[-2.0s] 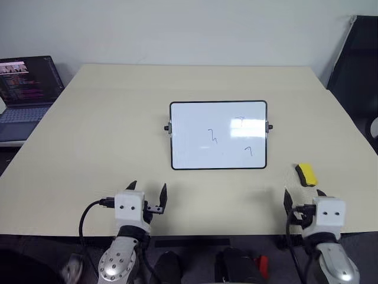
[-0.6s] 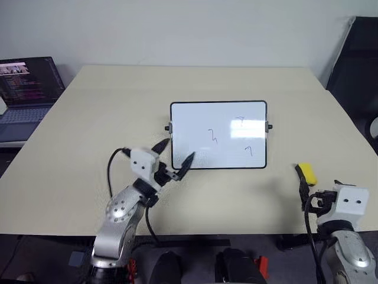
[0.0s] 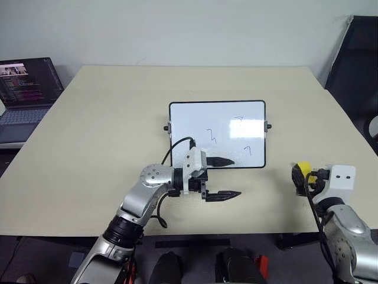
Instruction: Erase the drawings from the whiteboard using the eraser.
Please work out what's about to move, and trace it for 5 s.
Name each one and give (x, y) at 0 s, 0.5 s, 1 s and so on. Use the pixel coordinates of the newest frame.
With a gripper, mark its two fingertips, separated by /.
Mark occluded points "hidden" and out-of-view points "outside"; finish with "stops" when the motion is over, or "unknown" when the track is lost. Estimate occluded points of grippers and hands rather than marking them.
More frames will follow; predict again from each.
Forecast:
yellow and black eraser: (306, 175) (306, 175) (306, 175) (307, 174) (309, 172) (292, 157) (269, 143) (248, 139) (248, 144) (252, 149) (251, 134)
left gripper: (234, 163)/(242, 193) (235, 164)/(240, 195) (233, 166)/(238, 196) (232, 165)/(237, 196) (230, 164)/(236, 194) (216, 149)/(227, 173) (204, 143)/(216, 166) (198, 140)/(212, 163) stops
right gripper: (294, 167)/(322, 170) (291, 166)/(320, 167) (292, 168)/(319, 168) (297, 166)/(312, 166) (299, 164)/(315, 164) (283, 152)/(299, 154) (259, 137)/(275, 139) (237, 133)/(254, 134) (238, 140)/(253, 140) (242, 146)/(257, 145) (241, 130)/(257, 130)

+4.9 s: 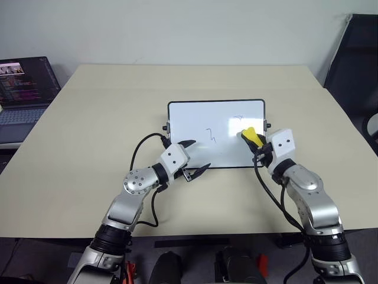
yellow and black eraser: (252, 138) (249, 117) (246, 115) (235, 134) (239, 120) (231, 123) (235, 119) (231, 120) (216, 135) (217, 121) (213, 137)
left gripper: (196, 141)/(211, 163) (196, 138)/(210, 161) (194, 135)/(209, 157) (194, 134)/(209, 157) (193, 134)/(209, 156) (193, 132)/(209, 155) (189, 135)/(204, 157) (180, 139)/(198, 160) stops
right gripper: (242, 135)/(258, 134) (239, 112)/(255, 112) (237, 112)/(252, 112) (226, 132)/(240, 131) (230, 118)/(245, 116) (220, 120)/(236, 119) (225, 115)/(241, 115) (220, 116)/(236, 116) (207, 135)/(220, 131) (209, 123)/(221, 118) (205, 139)/(217, 133)

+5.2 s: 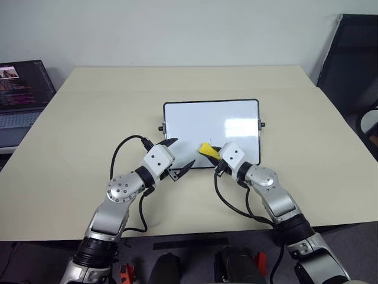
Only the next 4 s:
yellow and black eraser: (210, 151) (213, 151) (222, 152) (251, 151) (287, 151) (293, 158) (298, 165) stops
left gripper: (178, 138)/(196, 159) (179, 136)/(196, 158) (183, 136)/(200, 158) (199, 138)/(214, 163) (222, 147)/(233, 175) (228, 153)/(235, 181) (233, 159)/(237, 188) (233, 159)/(236, 188) (224, 153)/(233, 182)
right gripper: (200, 153)/(213, 146) (204, 153)/(216, 146) (214, 154)/(225, 147) (242, 151)/(255, 147) (277, 151)/(292, 149) (283, 155)/(298, 154) (289, 159)/(304, 159) (286, 159)/(303, 158) (286, 157)/(314, 160)

